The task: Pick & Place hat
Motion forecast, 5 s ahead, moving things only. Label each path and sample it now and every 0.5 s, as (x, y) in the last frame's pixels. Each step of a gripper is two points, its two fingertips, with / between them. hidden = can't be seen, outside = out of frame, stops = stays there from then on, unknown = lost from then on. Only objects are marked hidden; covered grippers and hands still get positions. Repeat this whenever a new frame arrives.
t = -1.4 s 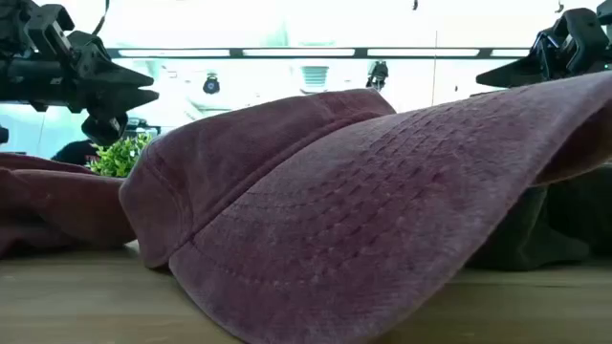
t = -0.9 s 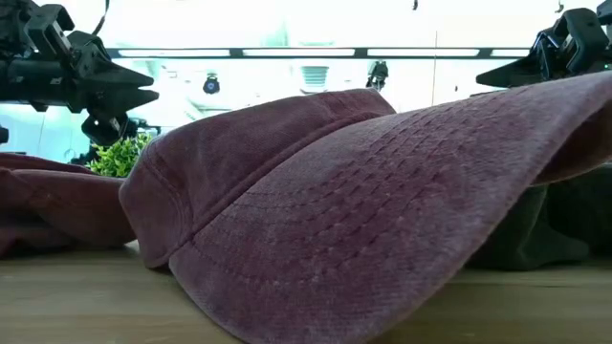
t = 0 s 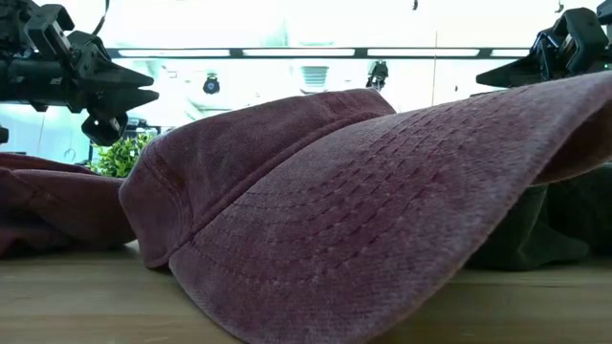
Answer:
faded maroon cap: (335, 201) (335, 201) (335, 201) (335, 201) (335, 201) (335, 201) (335, 203) (272, 175) (200, 162) (256, 95) (336, 63)
robot's right gripper: (474, 81)/(468, 99) (470, 72)/(468, 98) (462, 79)/(462, 104) (480, 109)/(493, 135) outside outside (528, 118)/outside (396, 94)/(452, 175) (310, 74)/(317, 89) outside outside

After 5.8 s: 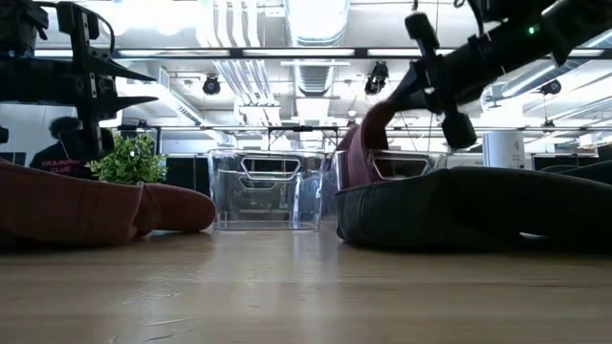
faded maroon cap: (365, 166) (379, 185) (387, 174) (385, 180) (383, 185) (378, 188) (371, 191) (365, 193) stops
dark red cap: (91, 208) (91, 208) (91, 208) (91, 208) (91, 208) (87, 208) (83, 208) stops
dark grey cap with buckle: (480, 210) (480, 210) (488, 210) (490, 210) stops
clear plastic bin: (267, 190) (267, 190) (267, 190) (267, 190) (267, 190) (258, 190) (247, 190) (236, 190) stops
clear plastic bin: (384, 190) (386, 190) (394, 188) (394, 188) (394, 188) (387, 189) (379, 189) (371, 189) stops
robot's left gripper: (154, 106)/(154, 92) (154, 106)/(154, 92) (154, 106)/(155, 92) (155, 106)/(155, 92) (157, 107)/(157, 94) (157, 108)/(158, 95) (157, 108)/(158, 95) (149, 68)/(149, 53) (38, 160)/(39, 151) (125, 104)/(131, 97) (89, 125)/(93, 124)
robot's right gripper: (383, 115)/(383, 115) (400, 158)/(407, 167) (411, 162)/(426, 174) (418, 146)/(428, 154) (418, 117)/(427, 120) (400, 188)/(408, 187) (384, 172)/(390, 171) (363, 110)/(367, 115) (386, 92)/(391, 102) (409, 105)/(415, 114) (412, 109)/(416, 118)

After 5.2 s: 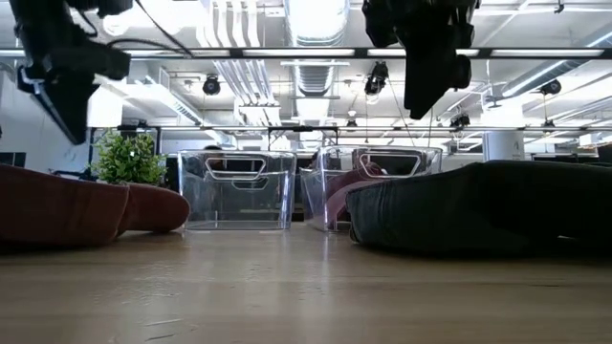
dark red cap: (78, 208) (78, 208) (78, 208) (79, 212) (76, 165) (154, 63) (182, 38) (203, 49) (233, 61) (264, 67) (295, 73)
clear plastic bin: (236, 190) (236, 190) (236, 190) (236, 190) (251, 190) stops
robot's left gripper: (75, 141)/(79, 140) (58, 172)/(63, 172) (61, 175)/(67, 174) (62, 200)/(68, 198) (85, 141)/(85, 141) outside outside outside (252, 12)/(252, 12) (270, 15)/(270, 16) (292, 18)/(292, 18)
robot's right gripper: (412, 109)/(417, 118) (412, 108)/(417, 117) (411, 108)/(416, 117) (408, 108)/(414, 118) (358, 74)/(364, 86) outside outside (323, 39)/(331, 52) (337, 14)/(339, 17) (372, 9)/(369, 13) (362, 28)/(360, 29)

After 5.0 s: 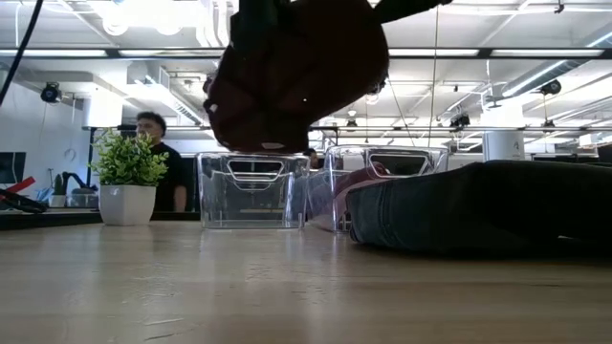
faded maroon cap: (371, 193) (371, 193) (371, 193) (371, 193) (370, 194) (372, 195) (384, 195) (383, 195) (382, 195) (377, 195) (377, 195)
dark red cap: (295, 73) (326, 72) (358, 71) (377, 111) (373, 143) (371, 150) (384, 141) (383, 152) (382, 162) stops
clear plastic bin: (377, 189) (377, 189) (377, 189) (377, 189) (376, 189) (378, 189) (389, 190) (389, 190) (388, 190) stops
robot's left gripper: (292, 18)/(292, 18) (307, 10)/(310, 16) (260, 1)/outside (290, 53)/(305, 45) (265, 105)/(281, 98) (259, 137)/(276, 129) (268, 128)/(284, 122) (267, 129)/(283, 123) stops
robot's right gripper: (362, 28)/(360, 29) (361, 49)/(361, 49) (379, 39)/(379, 39) (399, 84)/(399, 84) (384, 123)/(384, 123) (379, 138)/(379, 137) (393, 106)/(392, 106) (405, 128)/(405, 128) (390, 141)/(389, 141) (387, 150)/(385, 147) (409, 147)/(392, 135)

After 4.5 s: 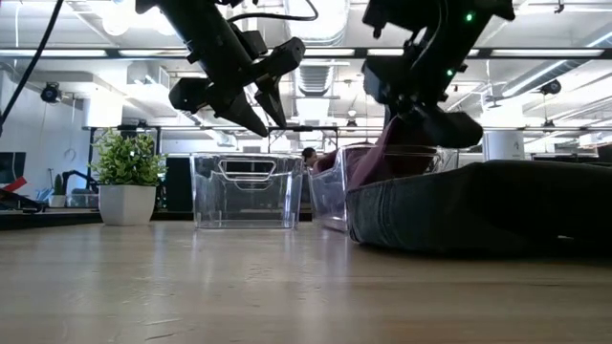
faded maroon cap: (377, 195) (377, 195) (406, 193) (398, 195) (392, 196) (392, 196) (396, 196) (398, 196) (398, 196) (394, 196) (386, 196)
dark red cap: (381, 164) (382, 162) (409, 153) (402, 167) (397, 177) (397, 178) (399, 178) (400, 179) (400, 179) (396, 179) (388, 182)
dark grey cap with buckle: (493, 210) (493, 210) (514, 213) (518, 214) stops
clear plastic bin: (383, 189) (383, 189) (416, 187) (407, 187) (401, 186) (401, 186) (403, 186) (404, 186) (404, 186) (399, 188) (391, 190)
robot's left gripper: (268, 131)/(283, 125) (268, 133)/(283, 127) (268, 133)/(284, 127) (270, 132)/(286, 126) (270, 133)/(286, 127) (270, 134)/(285, 128) (269, 134)/(285, 128) (270, 135)/(285, 130) (245, 132)/(257, 130) (221, 128)/(230, 128) (185, 136)/(194, 134)
robot's right gripper: (387, 150)/(385, 147) (409, 147)/(392, 135) (448, 93)/(426, 93) (449, 135)/(439, 135) (424, 156)/(414, 158) (393, 159)/(390, 158) (390, 184)/(386, 181) (424, 125)/(421, 124) (465, 77)/(449, 94) (399, 124)/(394, 133) (356, 159)/(357, 160)

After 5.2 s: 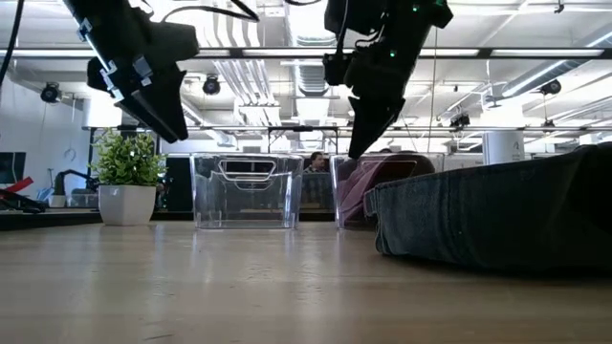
dark grey cap with buckle: (520, 214) (520, 214) (520, 214) (520, 214) (520, 215) (518, 218) (513, 223) (508, 188) (494, 144) (406, 203) (406, 203)
black cap: hidden hidden hidden hidden hidden hidden hidden (438, 134) (305, 40) (273, 10) (286, 11)
robot's left gripper: (175, 137)/(185, 135) (195, 131)/(203, 127) (168, 167)/(177, 160) (294, 93)/(296, 73) (330, 143)/(336, 127) (271, 144)/(274, 132) (220, 170)/(216, 167) (171, 139)/(170, 132) (177, 24)/(181, 6) (194, 8)/outside (212, 6)/outside
robot's right gripper: (352, 157)/(354, 158) (465, 93)/(461, 102) (547, 125)/(552, 132) outside outside outside outside (459, 153)/(459, 153) outside outside outside

